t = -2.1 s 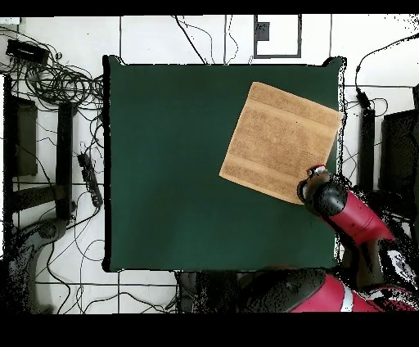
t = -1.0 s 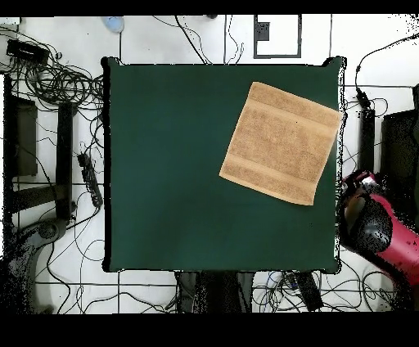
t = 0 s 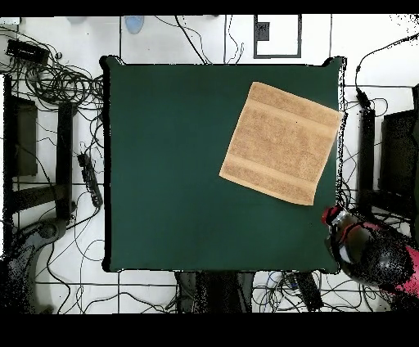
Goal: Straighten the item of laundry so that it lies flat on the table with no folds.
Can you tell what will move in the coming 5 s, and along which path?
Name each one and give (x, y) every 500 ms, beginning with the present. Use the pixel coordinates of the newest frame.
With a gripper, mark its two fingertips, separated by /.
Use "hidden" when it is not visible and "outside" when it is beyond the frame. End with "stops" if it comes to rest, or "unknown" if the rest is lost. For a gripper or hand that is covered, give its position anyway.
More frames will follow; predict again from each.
gripper: (332, 208)/(343, 217) (318, 211)/(331, 218) (298, 215)/(310, 220) (279, 223)/(290, 226) (280, 222)/(291, 225) (280, 221)/(291, 225) (298, 215)/(309, 219) (320, 207)/(333, 212) (317, 204)/(330, 209) (301, 199)/(313, 203) (295, 189)/(306, 193)

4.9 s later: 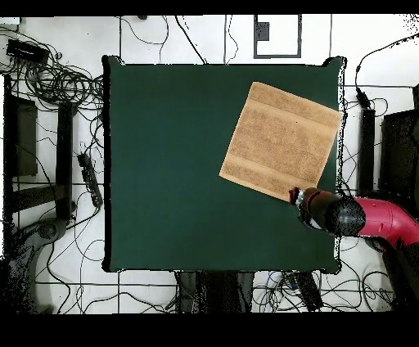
gripper: (294, 191)/(306, 195) (302, 182)/(313, 186) (304, 179)/(315, 183) (304, 179)/(315, 184) (303, 192)/(314, 197) (290, 211)/(301, 215) (280, 209)/(290, 213) (280, 209)/(291, 213) (294, 205)/(305, 210) (320, 200)/(331, 207) (319, 199)/(331, 205)

